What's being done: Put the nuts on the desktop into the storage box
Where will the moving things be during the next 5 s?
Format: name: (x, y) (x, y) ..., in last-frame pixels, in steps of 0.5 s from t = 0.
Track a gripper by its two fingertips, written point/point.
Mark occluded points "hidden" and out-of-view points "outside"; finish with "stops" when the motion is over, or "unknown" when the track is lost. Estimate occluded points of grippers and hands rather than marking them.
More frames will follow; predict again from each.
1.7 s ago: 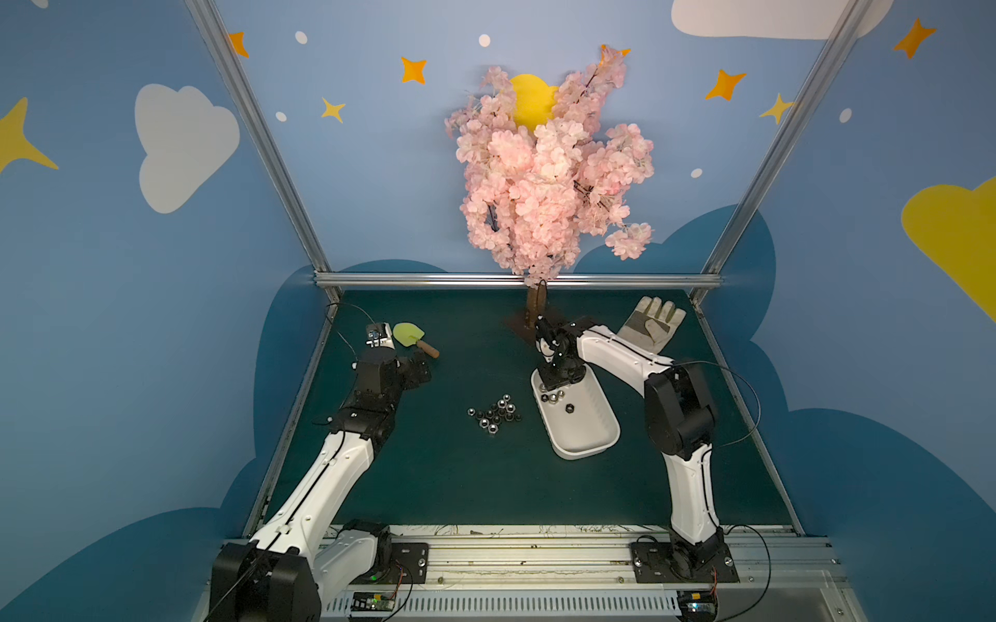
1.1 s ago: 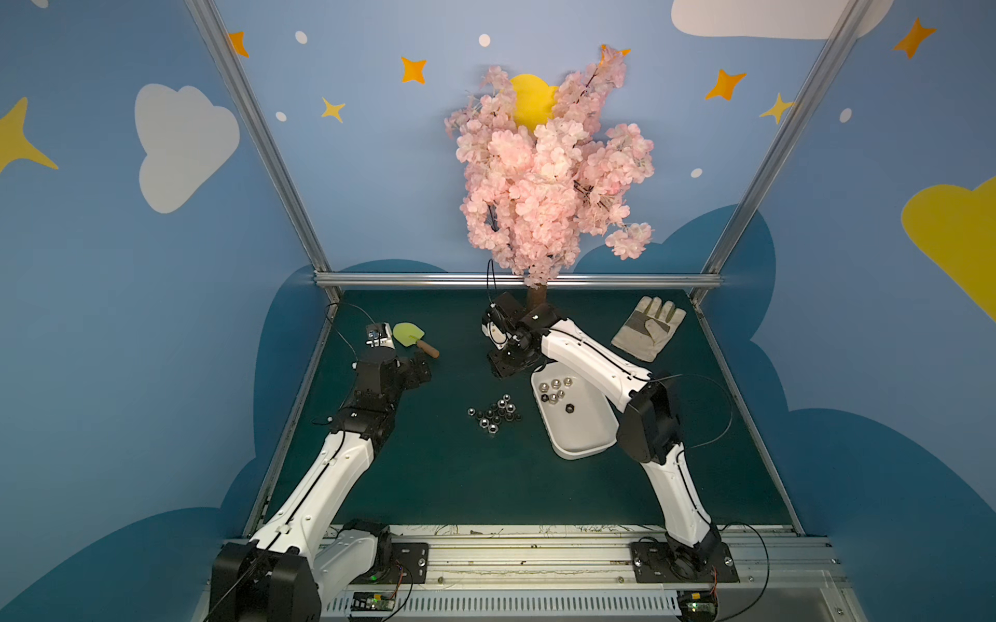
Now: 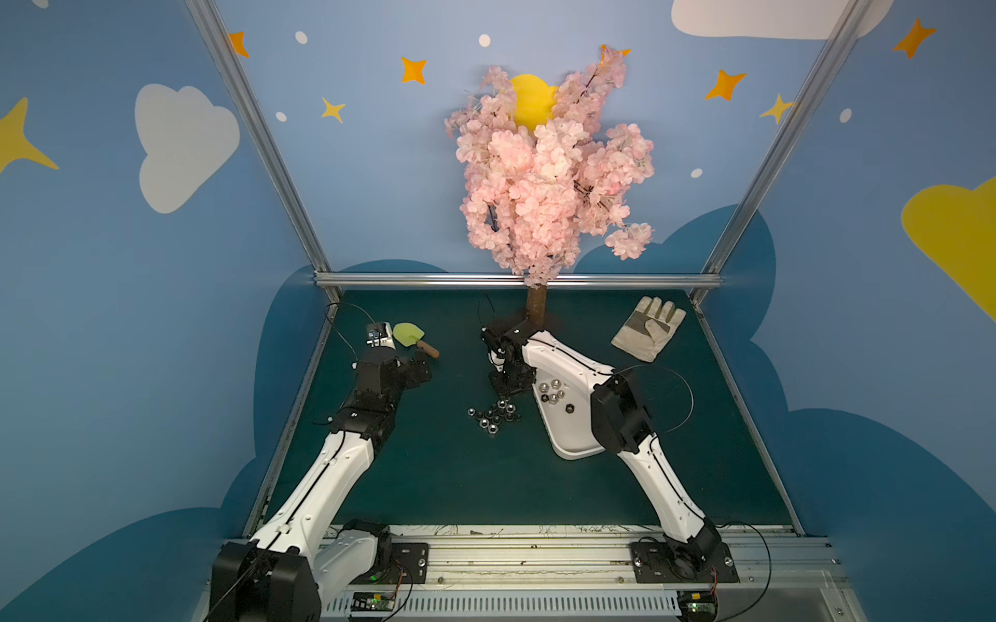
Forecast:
small silver nut: (507, 398) (507, 397) (507, 397) (507, 395) hidden hidden (570, 390) stops
right gripper: (503, 397)/(512, 393) (503, 397)/(512, 395) (503, 397)/(511, 395) (503, 395)/(510, 393) (496, 383)/(503, 379) (573, 372)/(579, 370) (568, 384)/(575, 383) (564, 387)/(573, 385) (521, 376)/(530, 372) (502, 391)/(511, 386) (495, 397)/(506, 392)

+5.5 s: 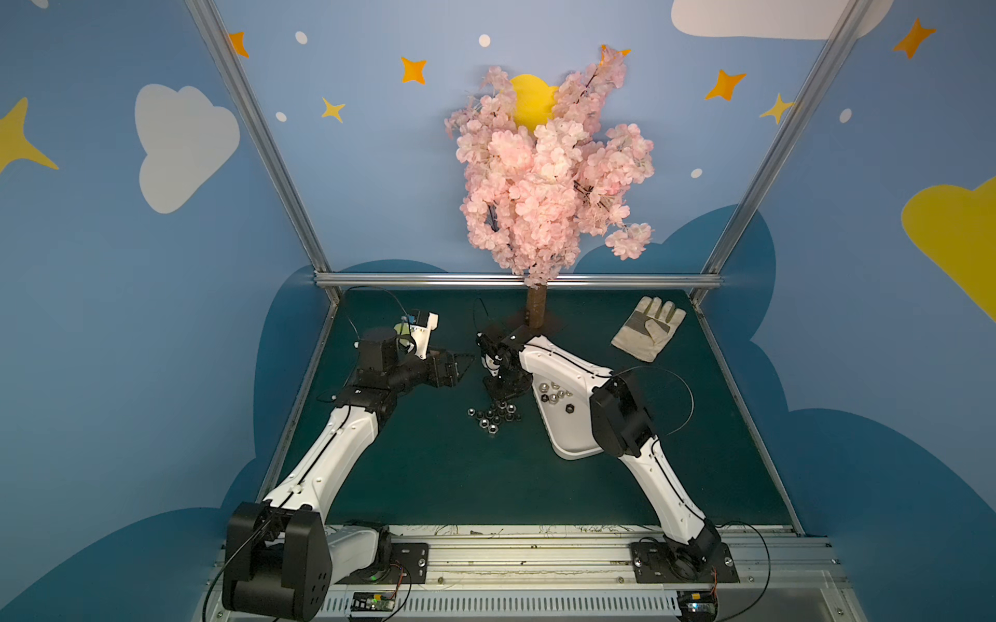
large silver nut: (501, 404) hidden hidden (509, 407) hidden hidden hidden hidden hidden hidden (585, 409)
large silver nut: (510, 407) (512, 409) (517, 411) (518, 411) (523, 412) (529, 416) stops
left gripper: (473, 356)/(472, 362) (473, 356)/(472, 362) (473, 356)/(472, 362) (473, 356)/(472, 362) (472, 355)/(470, 361) (471, 355)/(470, 361) (470, 355)/(469, 361) (470, 355)/(468, 361) (470, 353)/(468, 359) (472, 356)/(470, 362) (455, 348)/(453, 355)
right gripper: (495, 403)/(506, 398) (498, 406)/(509, 401) (501, 407)/(512, 403) (498, 400)/(509, 395) (503, 407)/(514, 402) (508, 414)/(518, 409) (507, 415)/(515, 410) (510, 407)/(518, 403) (573, 379)/(580, 376) (580, 404)/(588, 401) (556, 389)/(565, 384)

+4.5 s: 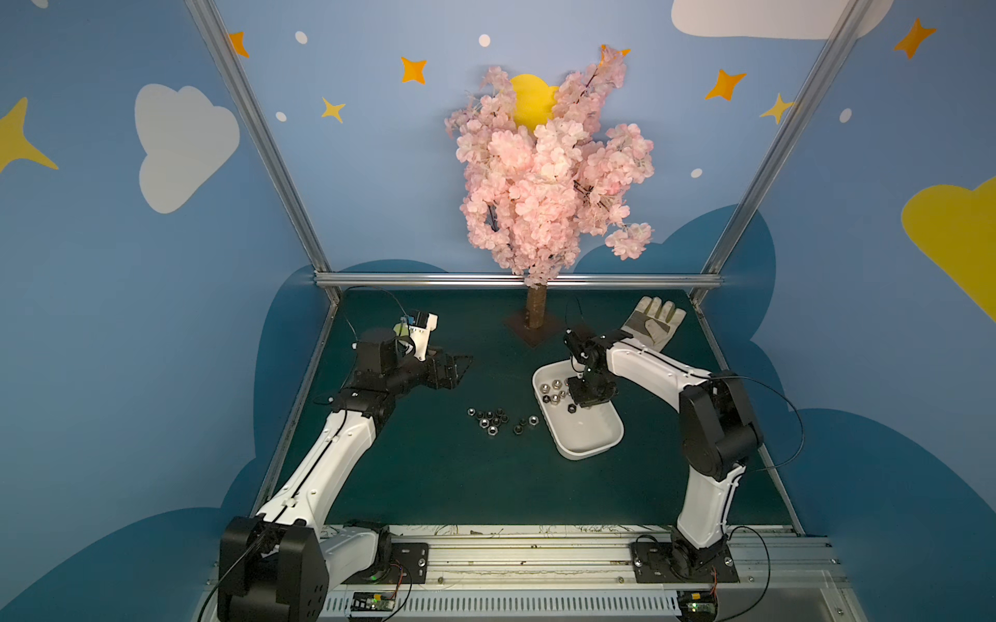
left gripper: (472, 356)/(470, 362) (455, 348)/(453, 355) (444, 350)/(442, 357) (438, 349)/(437, 355) (437, 349)/(436, 356) (449, 350)/(448, 355) (471, 355)/(471, 360) (487, 361)/(487, 366) (479, 358)/(479, 364) (465, 351)/(465, 358) (463, 350)/(463, 355)
right gripper: (580, 404)/(588, 401) (556, 389)/(565, 384) (485, 399)/(493, 393) (465, 409)/(472, 404) (466, 413)/(472, 408) (506, 386)/(510, 383) (558, 374)/(564, 370) (579, 396)/(585, 393) (559, 398)/(568, 393) (503, 400)/(509, 392) (477, 419)/(483, 411)

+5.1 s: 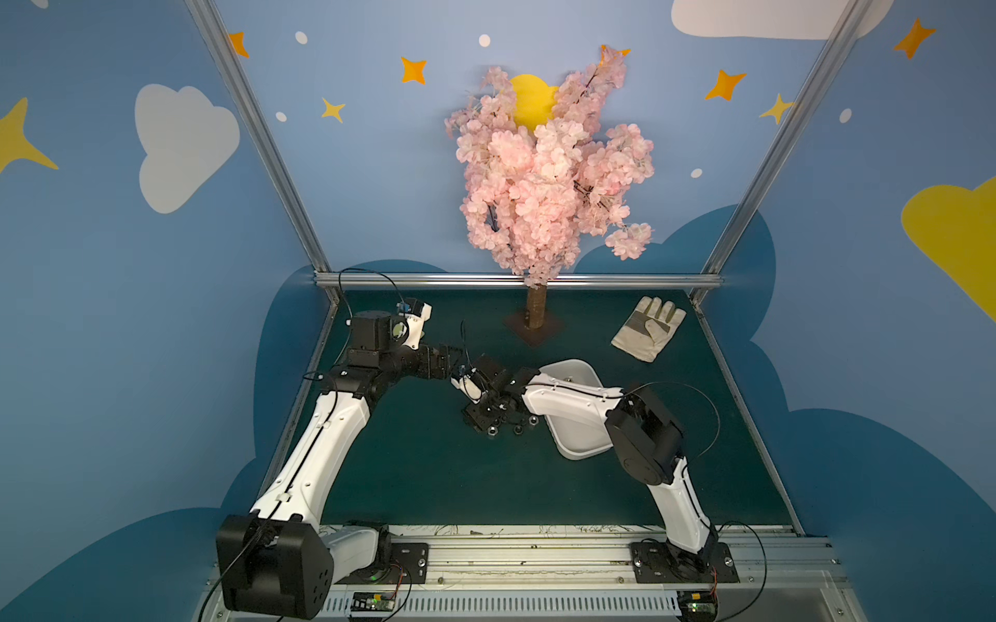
right gripper: (472, 423)/(478, 415) (475, 423)/(480, 416) (491, 420)/(496, 414) (543, 408)/(549, 403) (559, 411)/(565, 406) (557, 407)/(563, 402) (538, 401)/(545, 394) (499, 403)/(505, 396) (485, 412)/(492, 406) (488, 418)/(494, 412) (493, 416)/(500, 409)

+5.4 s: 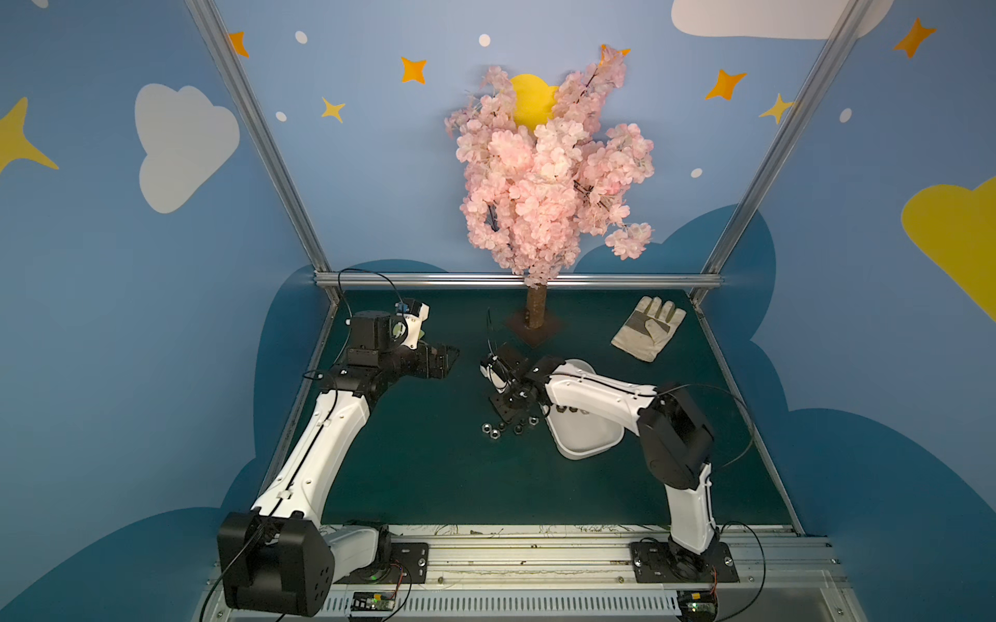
right gripper: (498, 414)/(504, 407) (554, 392)/(560, 387) (566, 421)/(573, 417) (562, 409)/(568, 404) (562, 404)/(571, 400) (526, 406)/(533, 398) (494, 419)/(502, 412) (479, 430)/(486, 423) (489, 425)/(496, 419) (524, 390)/(531, 384) (557, 405)/(564, 399)

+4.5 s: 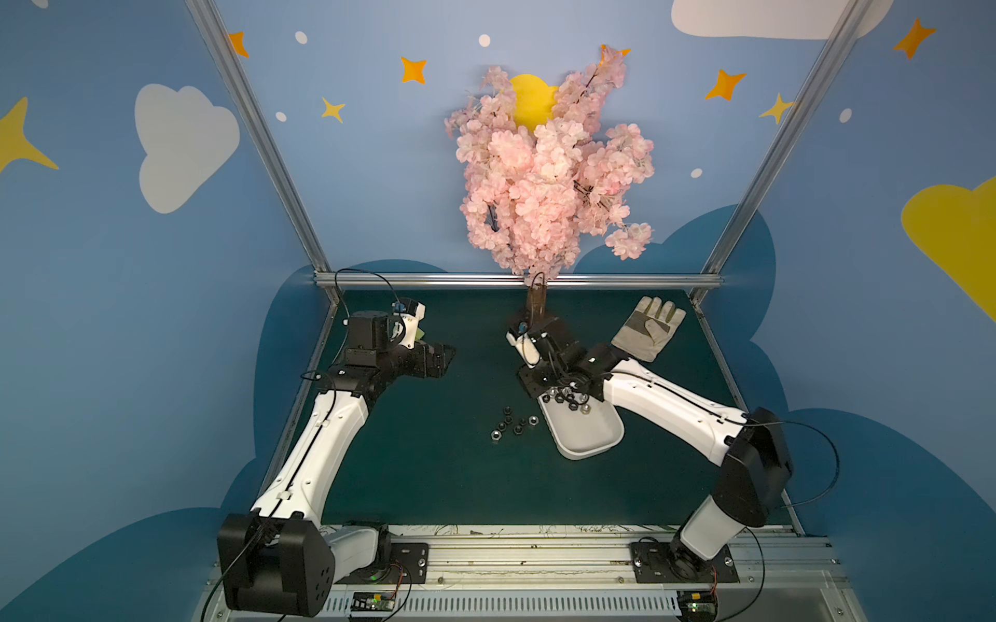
right gripper: (524, 390)/(531, 384) (557, 405)/(564, 399) (548, 407)/(554, 401) (542, 398)/(550, 392) (538, 384)/(545, 378) (505, 404)/(512, 397) (501, 413)/(507, 406) (523, 392)/(529, 386) (549, 392)/(555, 388) (557, 406)/(564, 401) (548, 398)/(555, 392)

